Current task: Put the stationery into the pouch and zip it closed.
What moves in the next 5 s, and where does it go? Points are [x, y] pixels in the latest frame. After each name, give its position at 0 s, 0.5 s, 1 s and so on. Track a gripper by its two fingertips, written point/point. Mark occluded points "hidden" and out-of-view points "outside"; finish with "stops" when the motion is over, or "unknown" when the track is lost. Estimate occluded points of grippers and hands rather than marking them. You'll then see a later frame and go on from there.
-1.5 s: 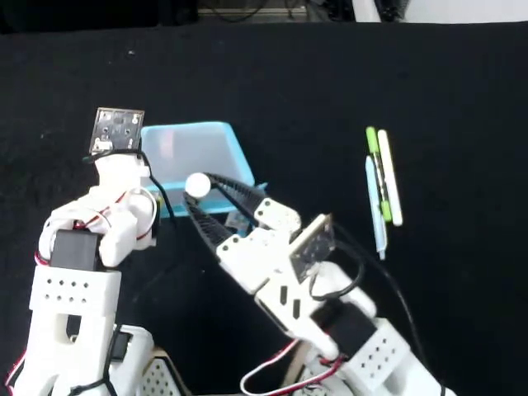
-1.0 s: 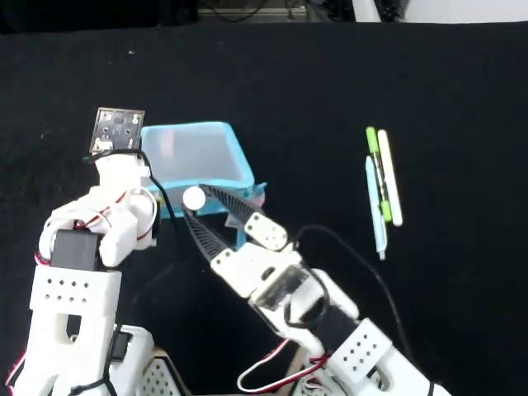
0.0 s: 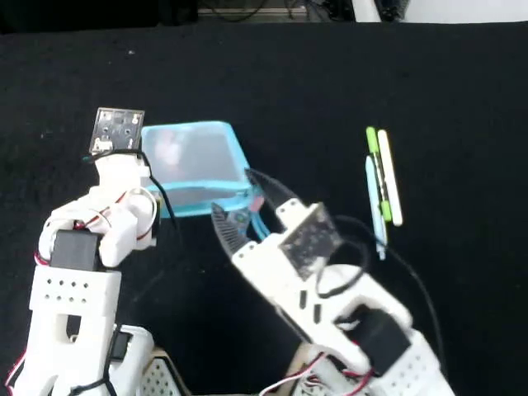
green and black pen: [379, 174] hidden hidden hidden hidden [337, 175] [341, 188] [343, 195] [342, 198] [339, 203] [335, 208]
light blue pen: [376, 208] [376, 208] [376, 208] [365, 212] [352, 217] [343, 219] stops
right gripper: [213, 204]/[246, 170] [285, 183]/[315, 164] [357, 163]/[384, 158] [360, 164]/[386, 161] [345, 171]/[370, 166] [339, 176]/[363, 170] [344, 166]/[365, 161] [339, 153]/[358, 150] [332, 159]/[347, 156] [332, 163]/[348, 160] [332, 167]/[348, 165]

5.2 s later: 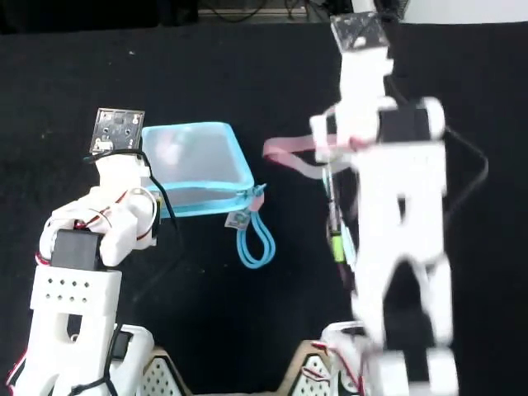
green and black pen: [334, 210] [268, 197] [218, 191] [210, 183] [194, 189] [176, 196] [178, 186] [183, 175] stops
light blue pen: [339, 219] [339, 219] [339, 219] [339, 219] [339, 219] [339, 219] [339, 219] [338, 222] [337, 229] [336, 236] [334, 240]
right gripper: [332, 169]/[348, 167] [263, 167]/[283, 156] [213, 170]/[233, 155] [210, 166]/[230, 151] [200, 194]/[219, 177] [188, 221]/[204, 202] [238, 206]/[269, 188] [295, 189]/[336, 172] [308, 193]/[342, 179] [321, 198]/[348, 187] [323, 202]/[344, 193]

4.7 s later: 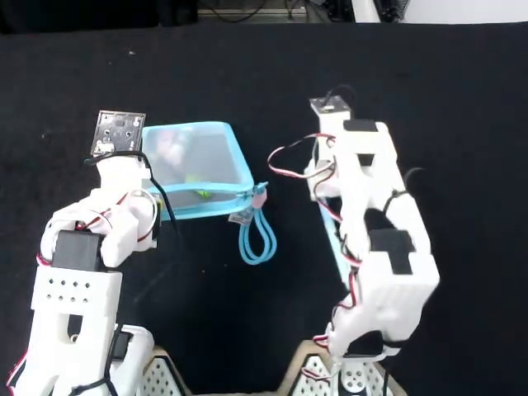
light blue pen: [335, 239] [333, 241] [330, 242] [318, 238] [291, 226] [252, 217] [231, 205] [213, 192] [194, 188] [182, 200] [190, 180]
right gripper: [326, 200]/[350, 190] [321, 203]/[341, 195] [316, 206]/[331, 200] [302, 203]/[315, 197] [275, 192]/[289, 183] [245, 200]/[258, 188] [233, 193]/[245, 181] [223, 181]/[235, 170] [210, 203]/[222, 189] [197, 236]/[213, 207] [267, 185]/[287, 171]

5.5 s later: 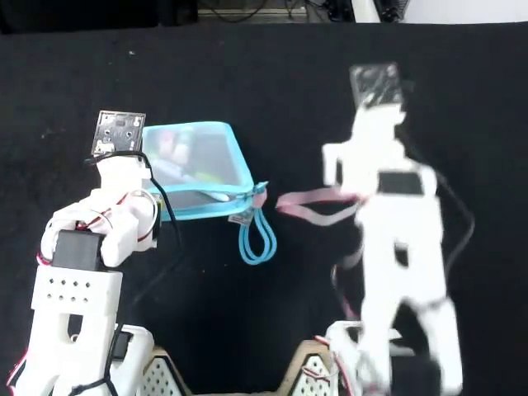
white-capped marker: [181, 153] [181, 153] [181, 153] [181, 153] [181, 153] [181, 153] [181, 153] [181, 153] [181, 153] [183, 152] [192, 150]
white pen: hidden hidden hidden hidden [335, 198] [329, 216] [327, 221] [303, 213] [272, 204] [244, 197] [224, 201]
right gripper: [353, 169]/[384, 165] [384, 148]/[408, 149] [382, 148]/[403, 150] [364, 151]/[383, 152] [332, 172]/[351, 168] [321, 186]/[340, 180] [313, 187]/[327, 182] [290, 184]/[305, 177] [263, 182]/[281, 172] [239, 183]/[259, 170] [224, 199]/[241, 185]

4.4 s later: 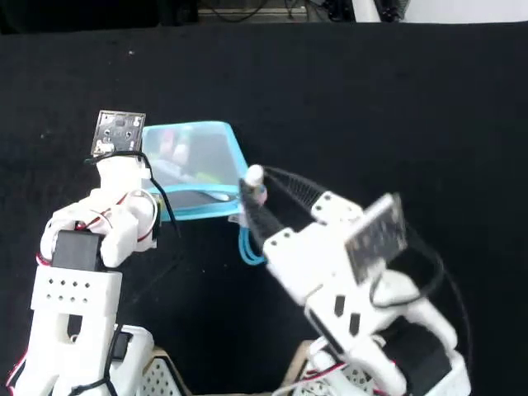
translucent blue zipper pouch: [195, 170] [195, 171] [195, 172] [195, 172] [195, 171] [191, 172] [183, 175] [174, 177] [164, 177] stops
white-capped marker: [181, 153] [190, 151] [200, 149] [210, 147] [210, 147] [209, 148] [205, 150] [199, 155] [188, 160] stops
green and black pen: [188, 168] [191, 164] [193, 160] [196, 155] [196, 155] [194, 155] [188, 157] [180, 161] [172, 167] stops
light blue pen: [190, 180] [189, 174] [189, 168] [189, 163] [189, 163] [186, 163] [180, 164] [172, 167] [163, 173] stops
white pen: [248, 196] [228, 200] [208, 203] [188, 207] [186, 166] [183, 166] [176, 167] [168, 171] [158, 181] stops
left gripper: [141, 193]/[146, 196] [141, 193]/[146, 196] [141, 193]/[146, 196] [141, 193]/[146, 196] [141, 193]/[146, 196] [135, 192]/[140, 194] [123, 189]/[128, 192] [112, 185]/[117, 187] [101, 176]/[106, 178] stops
right gripper: [242, 180]/[262, 167] [227, 196]/[244, 182] [213, 212]/[227, 197] [198, 228]/[209, 211] [215, 219]/[229, 202] [241, 218]/[266, 198] [236, 213]/[266, 190] [233, 208]/[259, 188] [226, 212]/[244, 196] [221, 210]/[236, 197] [217, 211]/[229, 201]

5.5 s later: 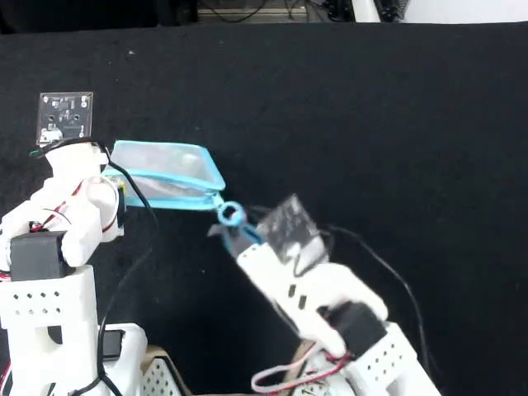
right gripper: [220, 228]/[243, 209] [214, 228]/[236, 207] [207, 229]/[228, 205] [212, 227]/[233, 201] [225, 222]/[247, 198] [238, 218]/[260, 194] [215, 232]/[250, 196] [212, 231]/[248, 200] [238, 211]/[250, 202] [259, 225]/[269, 218] [275, 208]/[286, 197]

